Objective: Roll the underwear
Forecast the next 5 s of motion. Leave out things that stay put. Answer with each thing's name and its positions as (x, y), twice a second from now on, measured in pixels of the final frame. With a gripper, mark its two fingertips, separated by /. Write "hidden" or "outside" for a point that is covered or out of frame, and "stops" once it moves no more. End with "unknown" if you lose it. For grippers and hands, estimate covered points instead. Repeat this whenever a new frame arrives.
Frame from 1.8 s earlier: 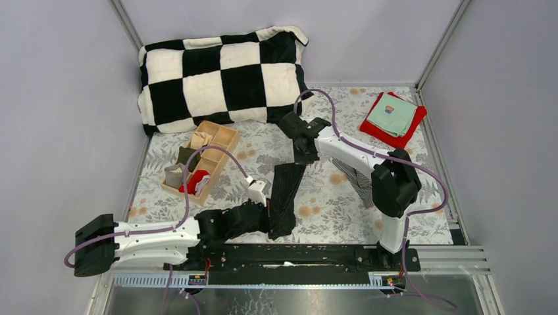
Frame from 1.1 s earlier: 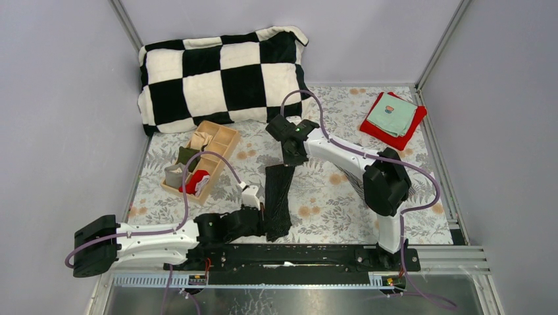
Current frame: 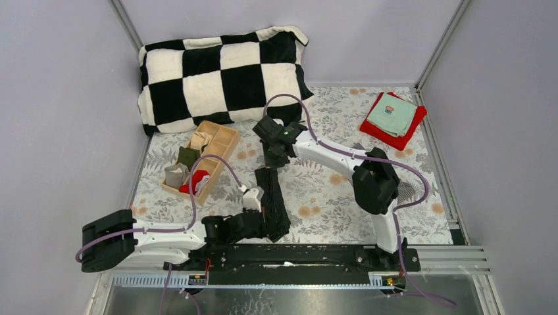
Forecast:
black pinstriped underwear: (273, 204) (277, 200) (281, 197) (285, 194) (289, 190) (293, 187) (297, 184) (301, 181) stops
robot's left gripper: (275, 226)/(275, 226) (274, 226)/(274, 226) (273, 227)/(273, 227) (260, 220)/(269, 220) (254, 215)/(267, 215) (266, 201)/(277, 203) (287, 190)/(289, 191) (287, 205)/(287, 205) (287, 214)/(287, 214) (293, 180)/(293, 180) (294, 200)/(294, 200)
robot's right gripper: (271, 168)/(271, 168) (260, 175)/(260, 175) (254, 176)/(257, 176) (257, 167)/(268, 167) (299, 164)/(315, 167) (305, 154)/(317, 155) (311, 163)/(311, 163) (314, 161)/(314, 161) stops

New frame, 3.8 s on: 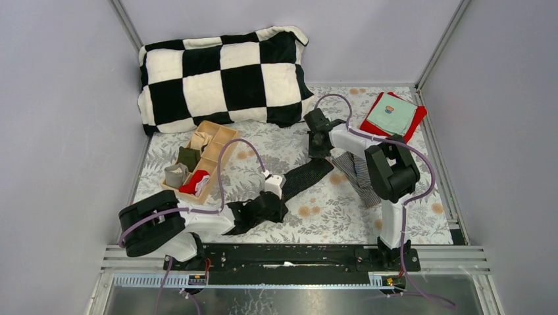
robot's left gripper: (287, 209)/(287, 209) (296, 184)/(296, 184) (292, 193)/(292, 193) (293, 207)/(293, 207) (298, 197)/(298, 197) (300, 221)/(300, 221) (291, 213)/(291, 213) (278, 176)/(278, 176) (270, 163)/(270, 163) (265, 192)/(272, 191) (272, 197)/(279, 197)
robot's right gripper: (315, 159)/(315, 159) (315, 159)/(315, 159) (315, 160)/(315, 160) (316, 161)/(316, 161) (312, 151)/(312, 151) (311, 161)/(311, 161) (323, 168)/(323, 168) (319, 196)/(319, 196) (319, 200)/(321, 200) (309, 206)/(324, 210) (302, 207)/(315, 212)

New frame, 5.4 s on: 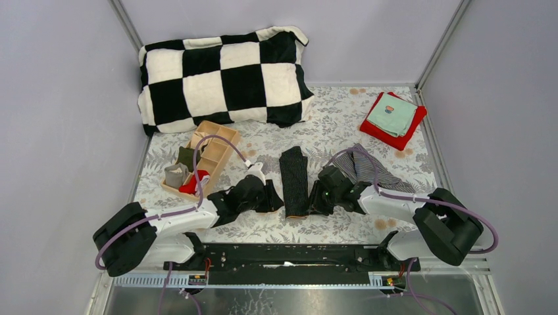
robot's left gripper: (277, 202)/(283, 202) (278, 201)/(284, 201) (275, 206)/(285, 205) (277, 211)/(284, 210) (280, 211)/(280, 211) (278, 213)/(278, 213) (276, 213)/(280, 212) (273, 204)/(278, 203) (275, 204)/(277, 204) (267, 200)/(279, 198) (258, 195)/(276, 192)
robot's right gripper: (303, 210)/(308, 212) (302, 208)/(302, 208) (295, 206)/(295, 206) (289, 210)/(289, 210) (288, 211)/(288, 211) (289, 212)/(295, 215) (297, 215)/(305, 217) (295, 207)/(296, 207) (294, 214)/(294, 214) (282, 162)/(294, 168) (303, 129)/(319, 146)

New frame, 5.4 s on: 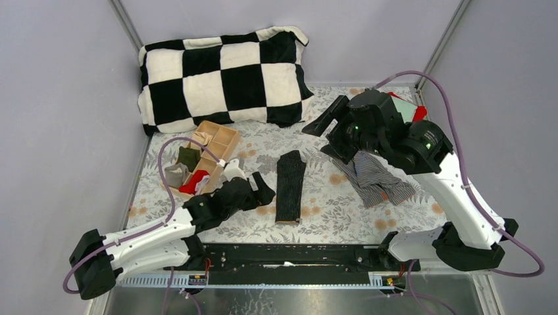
black pinstriped underwear: (290, 186) (289, 187) (288, 187) (287, 188) (286, 189) (285, 189) (284, 190) (283, 191) stops
robot's left gripper: (255, 197)/(274, 192) (258, 204)/(277, 199) (269, 218)/(284, 215) (271, 220)/(282, 217) (278, 219)/(279, 219) (274, 220)/(274, 220) (265, 223)/(265, 223) (261, 226)/(265, 225) (258, 225)/(266, 224) stops
robot's right gripper: (304, 129)/(321, 147) (331, 138)/(354, 146) (344, 156)/(367, 148) (340, 170)/(361, 155) (338, 177)/(355, 160) (320, 202)/(327, 179) (304, 241)/(296, 220) (291, 241)/(280, 226) (289, 236)/(278, 221) (283, 231)/(270, 220) (279, 231)/(274, 227)

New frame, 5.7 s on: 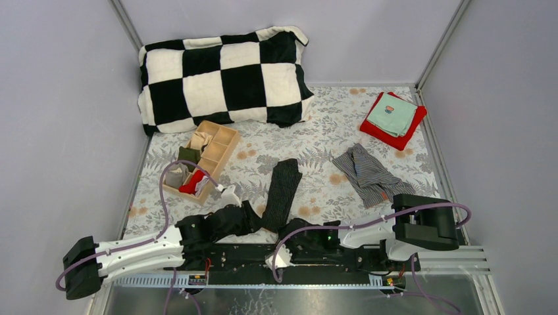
black pinstriped underwear: (282, 194) (286, 197) (287, 198) (287, 198) (288, 198) (291, 197) (297, 197) (298, 197) (301, 195) (304, 193) (304, 192)
robot's left gripper: (255, 223)/(264, 222) (259, 213)/(268, 212) (275, 209)/(275, 209) (275, 216)/(275, 216) (272, 217)/(272, 217) (271, 208)/(271, 208) (272, 198)/(272, 198) (275, 196)/(275, 196) (272, 194)/(281, 196) (277, 200)/(288, 203) (281, 204)/(293, 207)
robot's right gripper: (278, 230)/(278, 230) (275, 231)/(275, 231) (279, 232)/(279, 232) (278, 231)/(278, 231) (280, 231)/(280, 231) (282, 229)/(282, 229) (289, 226)/(289, 226) (295, 219)/(295, 219) (300, 216)/(300, 216) (306, 213)/(306, 213) (308, 211)/(308, 211)

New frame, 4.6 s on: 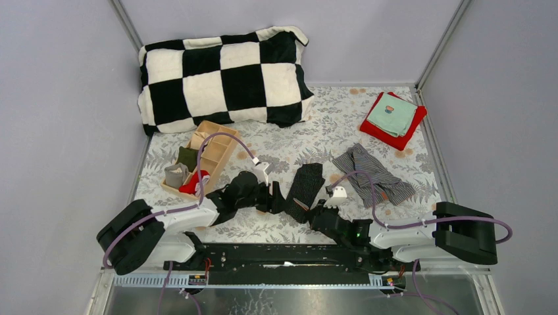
black pinstriped underwear: (304, 192) (304, 192) (304, 191) (297, 192) (289, 193) (287, 194) (287, 194) (286, 195) (287, 201) (286, 204) (285, 205)
robot's left gripper: (278, 201)/(290, 204) (282, 203)/(294, 206) (289, 202)/(294, 204) (291, 202)/(291, 202) (278, 209)/(278, 209) (275, 211)/(275, 211) (275, 211)/(275, 211) (272, 211)/(274, 211) (252, 202)/(265, 200) (269, 202)/(274, 203) (280, 210)/(280, 210)
robot's right gripper: (307, 212)/(307, 212) (308, 211)/(308, 211) (307, 210)/(307, 210) (299, 206)/(311, 200) (293, 212)/(298, 195) (291, 231)/(284, 218) (287, 226)/(280, 217) (283, 220)/(283, 220) (281, 225)/(281, 225) stops

